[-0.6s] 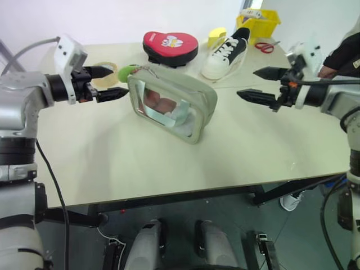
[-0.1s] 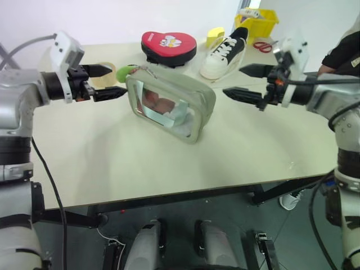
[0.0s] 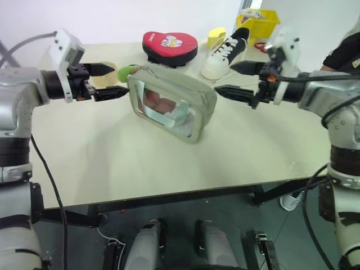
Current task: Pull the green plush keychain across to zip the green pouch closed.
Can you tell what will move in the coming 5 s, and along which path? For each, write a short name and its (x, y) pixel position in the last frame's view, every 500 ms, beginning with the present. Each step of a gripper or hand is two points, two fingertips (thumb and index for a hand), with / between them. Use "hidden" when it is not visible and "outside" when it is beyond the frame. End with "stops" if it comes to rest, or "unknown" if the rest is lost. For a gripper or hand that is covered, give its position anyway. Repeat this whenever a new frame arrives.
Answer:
green pouch with clear window: (172, 103) (173, 101) (174, 99) (178, 100) (180, 102) (180, 106) (178, 113) stops
green plush keychain: (127, 74) (127, 80) (126, 86) (129, 89) (132, 88) (132, 91) (129, 100) (128, 108) (127, 107) (127, 105) (132, 87)
left gripper: (115, 69)/(130, 90) (116, 72)/(131, 94) (116, 76)/(133, 98) (118, 78)/(135, 101) (121, 79)/(138, 100) (121, 79)/(138, 100) (119, 82)/(136, 102) (118, 88)/(134, 108) (117, 101)/(131, 121) (121, 104)/(132, 121) (133, 88)/(134, 91)
right gripper: (229, 66)/(214, 89) (210, 74)/(201, 90) (192, 82)/(188, 91) (182, 86)/(181, 94) (177, 82)/(175, 100) (174, 88)/(171, 101) (173, 95)/(172, 109) (181, 99)/(183, 119) (203, 102)/(202, 113) (216, 105)/(214, 109) (215, 105)/(213, 109)
human hand: (325, 76)/(319, 78) (323, 79)/(318, 80) (322, 81)/(317, 83) (321, 83)/(317, 85) stops

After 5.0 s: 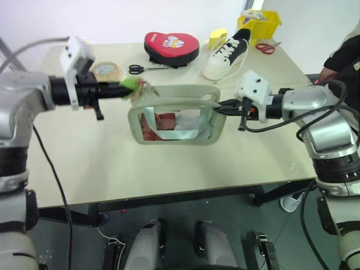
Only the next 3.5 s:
green plush keychain: (132, 87) (142, 91) (152, 95) (159, 98) (163, 99) (186, 95) (213, 90) (241, 85)
left gripper: (133, 88)/(134, 91) (134, 98)/(136, 100) (136, 107)/(137, 109) (137, 113)/(139, 115) (140, 114)/(142, 116) (142, 114)/(144, 116) stops
right gripper: (215, 105)/(213, 109) (214, 106)/(212, 110) (213, 108)/(211, 112) (209, 101)/(206, 108) (189, 66)/(186, 88) (189, 79)/(187, 95) (214, 81)/(212, 91) (238, 83)/(236, 87)

